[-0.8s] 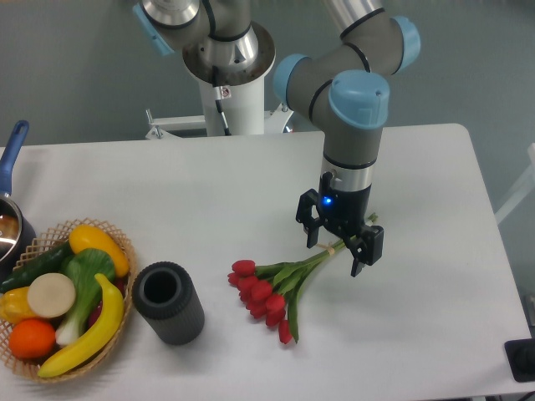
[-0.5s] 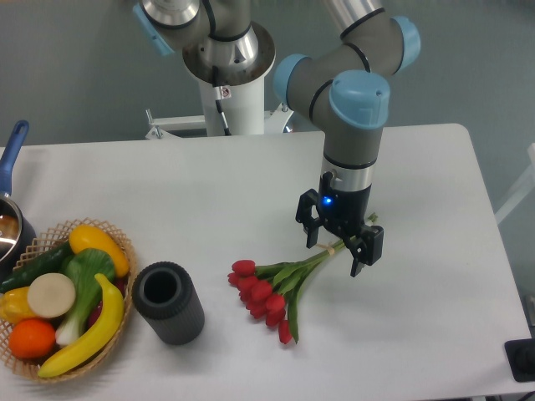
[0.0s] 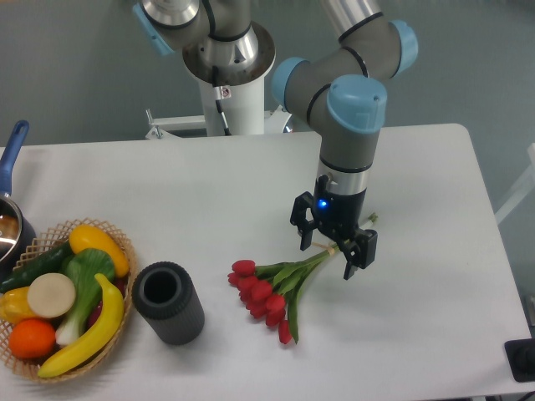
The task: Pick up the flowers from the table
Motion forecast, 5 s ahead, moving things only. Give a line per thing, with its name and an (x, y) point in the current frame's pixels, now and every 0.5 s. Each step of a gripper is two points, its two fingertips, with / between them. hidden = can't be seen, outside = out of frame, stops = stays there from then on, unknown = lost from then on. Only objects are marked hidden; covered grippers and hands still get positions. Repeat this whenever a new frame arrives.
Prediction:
gripper: (348, 275)/(308, 249) (329, 279)/(290, 251) (309, 272)/(273, 246) (315, 272)/(278, 247) (317, 268)/(281, 244) (312, 270)/(277, 245) (310, 275)/(276, 250) (311, 278)/(277, 253) (306, 280)/(276, 257) (302, 279)/(281, 263) (299, 277)/(283, 265)

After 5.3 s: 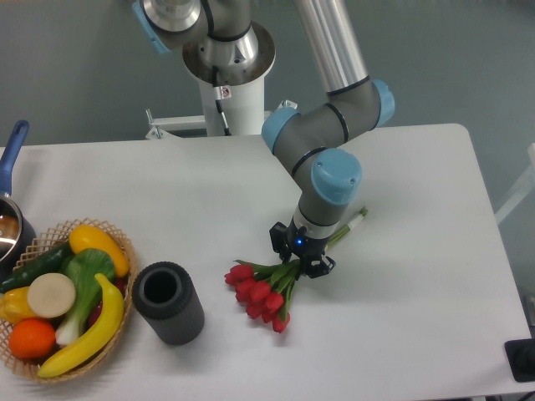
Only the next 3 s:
red tulip bouquet: (278, 276) (275, 274) (259, 275) (231, 266) (185, 231) (171, 216) (173, 216)
gripper: (299, 276)/(284, 265) (301, 272)/(286, 261) (290, 272)/(272, 261) (270, 268)/(246, 256) (215, 250)/(190, 232) (214, 243)/(189, 224) (219, 243)/(193, 224)

